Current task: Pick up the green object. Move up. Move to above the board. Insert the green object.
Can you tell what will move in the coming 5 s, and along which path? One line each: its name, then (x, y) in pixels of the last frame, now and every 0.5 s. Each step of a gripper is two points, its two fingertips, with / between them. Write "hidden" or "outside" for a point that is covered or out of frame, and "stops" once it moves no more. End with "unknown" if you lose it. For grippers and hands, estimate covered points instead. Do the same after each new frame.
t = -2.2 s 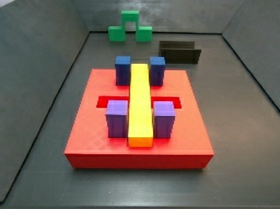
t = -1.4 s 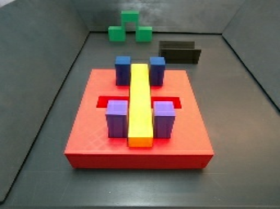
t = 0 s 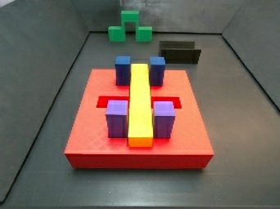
green arch-shaped block: (130, 27) (130, 27) (130, 27) (130, 27) (131, 25) (132, 23) (131, 23) (130, 13) hidden hidden hidden
gripper: (145, 4)/(122, 4) (144, 9)/(121, 8) (142, 17)/(120, 16) (141, 21)/(119, 20) (136, 19)/(126, 18) (137, 17)/(127, 17) (136, 16)/(126, 16) (136, 9)/(125, 8) outside outside outside

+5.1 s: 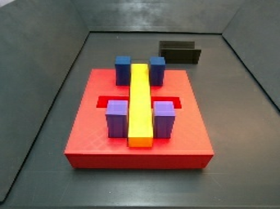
green arch-shaped block: hidden hidden hidden (143, 3) (148, 24) (147, 43) (146, 57) (144, 66) (144, 68) stops
gripper: outside outside outside outside (164, 6)/(136, 4) (159, 33)/(134, 32) (159, 48)/(136, 47) (156, 58)/(134, 57) (157, 60)/(135, 60) (160, 60)/(138, 59) (154, 61)/(132, 60)

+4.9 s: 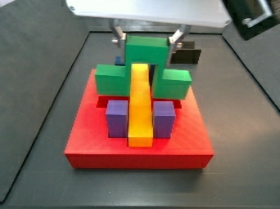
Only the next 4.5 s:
green arch-shaped block: (143, 69) (140, 73) (140, 79) (139, 79) (139, 79) (140, 80) (141, 82) (141, 88) (141, 95) (140, 97)
gripper: (156, 61)/(134, 60) (152, 63)/(130, 61) (152, 72)/(130, 71) (156, 72)/(135, 71) (150, 72)/(129, 70) (153, 74)/(132, 72) (153, 76)/(132, 74) (153, 84)/(133, 82) (152, 92)/(132, 91) (152, 93)/(132, 92)

